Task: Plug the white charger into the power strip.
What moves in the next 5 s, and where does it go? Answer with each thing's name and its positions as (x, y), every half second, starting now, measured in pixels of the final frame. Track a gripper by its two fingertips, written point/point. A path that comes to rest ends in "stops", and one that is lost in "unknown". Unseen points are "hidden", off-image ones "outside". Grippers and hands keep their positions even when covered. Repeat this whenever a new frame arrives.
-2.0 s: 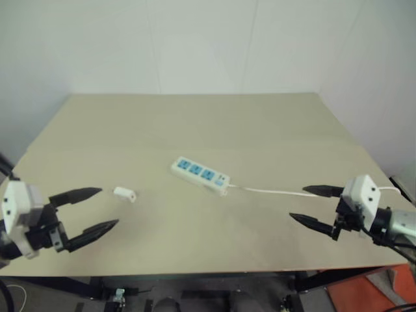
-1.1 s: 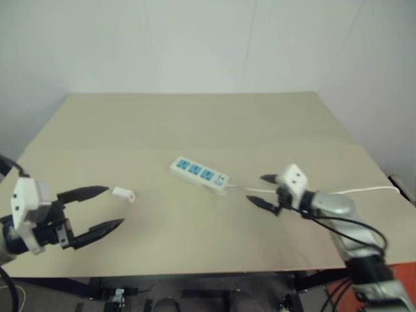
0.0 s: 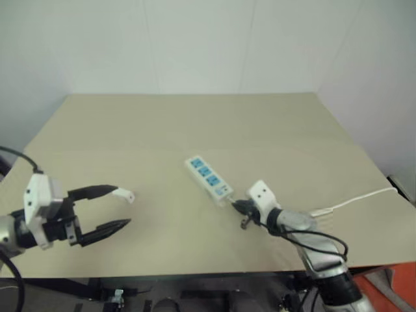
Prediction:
white power strip with blue sockets: (209, 181) (203, 190) (203, 190) (203, 190) (204, 188) (204, 190) (199, 204) (193, 219) (190, 224) stops
left gripper: (118, 187)/(131, 219) (120, 188)/(133, 219) (120, 189)/(133, 220) (120, 189)/(132, 221) (120, 188)/(131, 220) (124, 184)/(131, 216) (132, 179)/(132, 208) (140, 174)/(132, 201) (140, 176)/(128, 201) (137, 180)/(125, 206) (133, 184)/(121, 210)
right gripper: (235, 201)/(231, 205) (229, 210)/(215, 228) (223, 190)/(206, 206) (218, 190)/(199, 203) (221, 188)/(202, 202) (223, 187)/(208, 204) (218, 196)/(208, 217) (214, 205)/(209, 230) (212, 209)/(209, 235) stops

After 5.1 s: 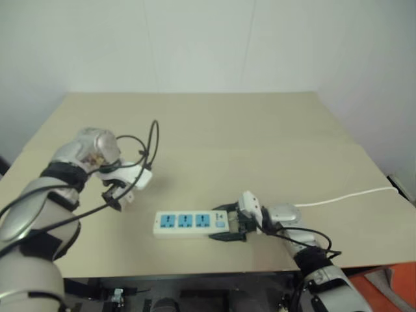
white charger: (124, 194) (124, 194) (128, 192) (159, 177) (209, 164) (205, 197) (205, 207) (204, 212) (205, 216) (202, 220) (201, 221)
left gripper: (133, 185)/(121, 211) (131, 187)/(124, 206) (135, 189)/(132, 198) (166, 175)/(163, 184) (219, 154)/(220, 164) (215, 185)/(215, 195) (215, 195)/(214, 206) (214, 201)/(214, 212) (214, 205)/(214, 216) (211, 211)/(211, 222) (211, 212)/(210, 224)

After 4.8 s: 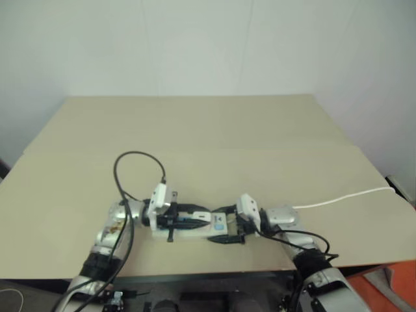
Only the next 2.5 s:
left gripper: (211, 211)/(211, 223) (210, 213)/(209, 226) (207, 214)/(207, 237) (189, 205)/(188, 230) (171, 195)/(169, 223) (157, 194)/(155, 222)
right gripper: (211, 212)/(207, 239) (210, 212)/(206, 239) (210, 213)/(207, 239) (223, 210)/(220, 236) (236, 208)/(234, 234) (253, 203)/(250, 230)

